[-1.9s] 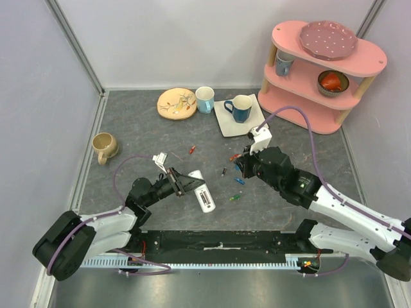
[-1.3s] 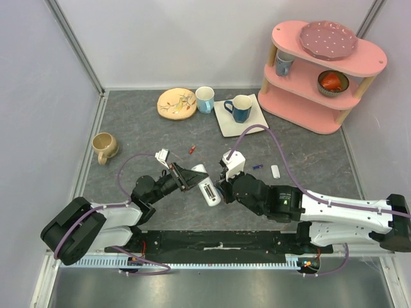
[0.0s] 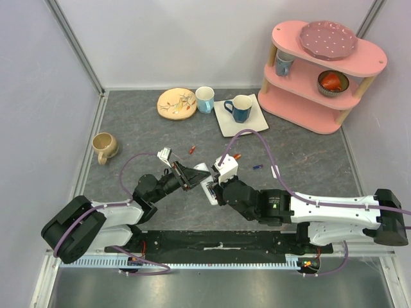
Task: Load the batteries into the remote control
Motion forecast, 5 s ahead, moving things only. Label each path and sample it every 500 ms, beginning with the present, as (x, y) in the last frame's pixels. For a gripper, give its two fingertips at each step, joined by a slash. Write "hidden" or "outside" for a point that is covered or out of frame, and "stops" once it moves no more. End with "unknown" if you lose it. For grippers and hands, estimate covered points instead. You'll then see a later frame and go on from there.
robot's right gripper: (212, 183)/(212, 183) (212, 185)/(212, 185) (212, 185)/(212, 185) (210, 185)/(213, 184) (207, 186)/(214, 182) (207, 183)/(218, 178) (218, 164)/(238, 162) (209, 176)/(224, 176) (208, 177)/(222, 179) stops

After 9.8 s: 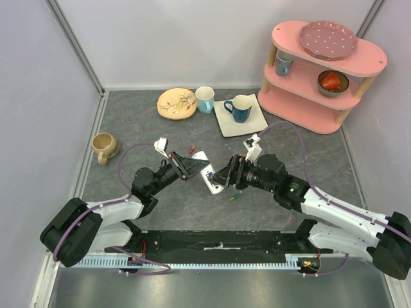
white remote control: (208, 173) (209, 174) (210, 176) (210, 176) (210, 176) (209, 178) (208, 180) (203, 187) (202, 189) stops
blue battery: (214, 180) (215, 181) (215, 182) (215, 183) (215, 183) (214, 184) (212, 186) (208, 192) (206, 195) stops
robot's left gripper: (209, 162)/(209, 161) (211, 165)/(211, 164) (212, 166)/(212, 165) (212, 166)/(212, 165) (212, 166)/(212, 165) (211, 165)/(211, 164) (211, 166)/(211, 165) (203, 177)/(204, 177) (201, 179)/(202, 179) stops
robot's right gripper: (210, 178)/(221, 179) (211, 175)/(222, 174) (213, 175)/(221, 174) (213, 176)/(219, 176) (213, 176)/(218, 175) (213, 176)/(221, 175) (217, 176)/(227, 174) (252, 159)/(271, 158) (275, 169)/(290, 170) (270, 172)/(283, 173) (270, 172)/(278, 173)

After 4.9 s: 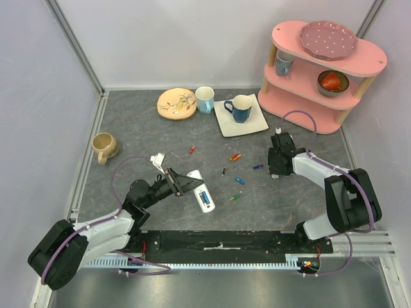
white remote control: (201, 191) (201, 191) (201, 191) (206, 184) (215, 180) stops
blue battery: (205, 197) (205, 197) (205, 197) (210, 190) (219, 186) (221, 185) hidden hidden hidden hidden hidden
white battery cover: (274, 171) (274, 171) (273, 170) (260, 167) (239, 183) (225, 186) (222, 186) stops
robot's left gripper: (203, 181)/(203, 181) (203, 181)/(203, 181) (203, 181)/(203, 181) (207, 174)/(208, 173) (216, 169)/(217, 169) (217, 170)/(218, 169) stops
robot's right gripper: (270, 172)/(279, 173) (271, 171)/(277, 172) (271, 172)/(276, 173) (259, 169)/(264, 168) (238, 184)/(243, 181) (226, 191)/(231, 188) (222, 188)/(227, 185) stops

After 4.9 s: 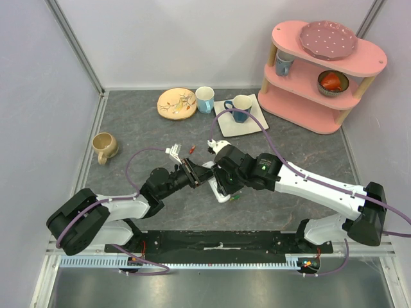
robot's right gripper: (220, 189)/(225, 186) (221, 189)/(226, 186) (221, 189)/(227, 186) (219, 188)/(227, 184) (219, 188)/(228, 183) (218, 188)/(229, 182) (217, 186)/(229, 181) (217, 183)/(228, 178) (218, 180)/(230, 175) (225, 181)/(238, 176) (219, 188)/(229, 184)

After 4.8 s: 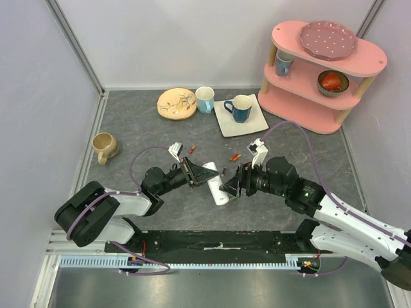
white remote control: (216, 184) (217, 186) (217, 187) (217, 186) (217, 186) (217, 187) (217, 187) (217, 187) (219, 187) (243, 164) (276, 141)
robot's left gripper: (218, 174)/(218, 173) (219, 177)/(220, 176) (220, 177)/(220, 176) (219, 176)/(220, 175) (220, 177)/(220, 175) (220, 177)/(220, 175) (220, 177)/(220, 175) (220, 177)/(220, 176) (221, 177)/(220, 176) (215, 167)/(214, 163) (198, 172)/(204, 168)
robot's right gripper: (221, 187)/(231, 183) (218, 192)/(226, 188) (215, 195)/(223, 191) (217, 194)/(220, 193) (216, 194)/(222, 191) (218, 198)/(221, 196) (217, 197)/(221, 195) (215, 192)/(218, 191) (216, 191)/(217, 191) (224, 188)/(226, 187) (278, 160)/(282, 159)

